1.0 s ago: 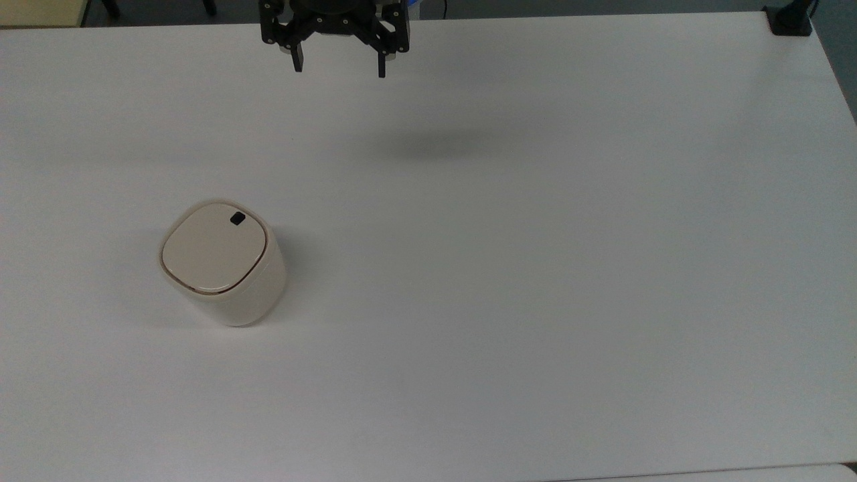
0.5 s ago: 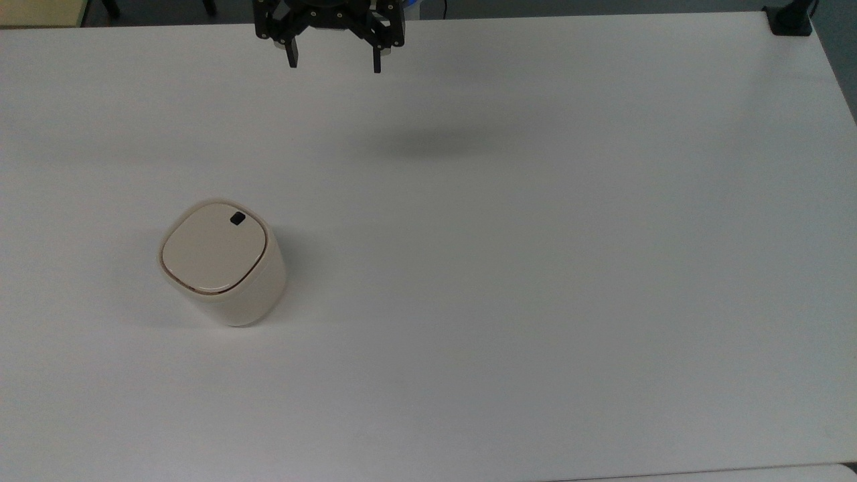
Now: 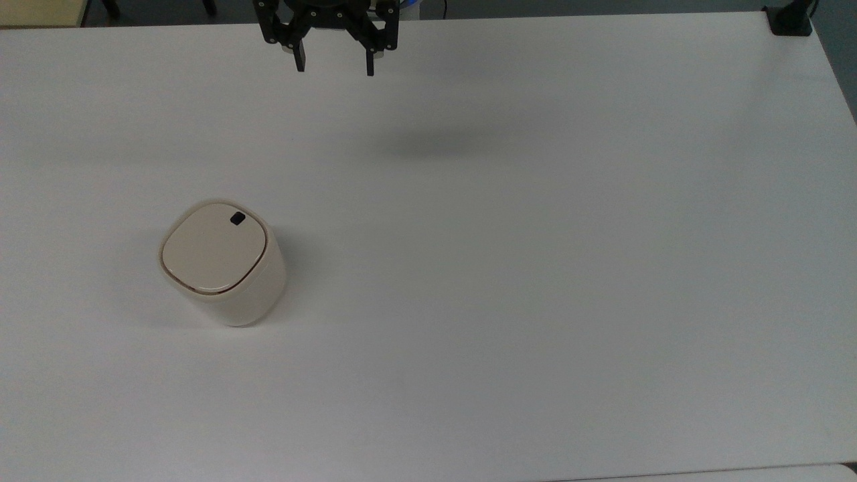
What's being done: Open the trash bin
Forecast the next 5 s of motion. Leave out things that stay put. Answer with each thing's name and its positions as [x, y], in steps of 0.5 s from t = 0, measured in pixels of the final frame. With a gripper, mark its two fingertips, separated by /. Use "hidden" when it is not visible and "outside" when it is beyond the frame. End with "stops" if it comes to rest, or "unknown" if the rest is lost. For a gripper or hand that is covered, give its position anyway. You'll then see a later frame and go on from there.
cream trash bin lid: [214, 248] [214, 248] [214, 248] [214, 248] [214, 248] [214, 248] [214, 249] [212, 248] [198, 249] [180, 255] [178, 256]
gripper: [304, 66]/[369, 69] [336, 73]/[338, 73] [314, 106]/[314, 106] [242, 177]/[242, 177] [237, 215]/[237, 215] [232, 224]/[233, 225] [233, 226]/[233, 226] [233, 227]/[234, 228] [291, 174]/[294, 174] [355, 116]/[356, 117] [353, 85]/[356, 85]

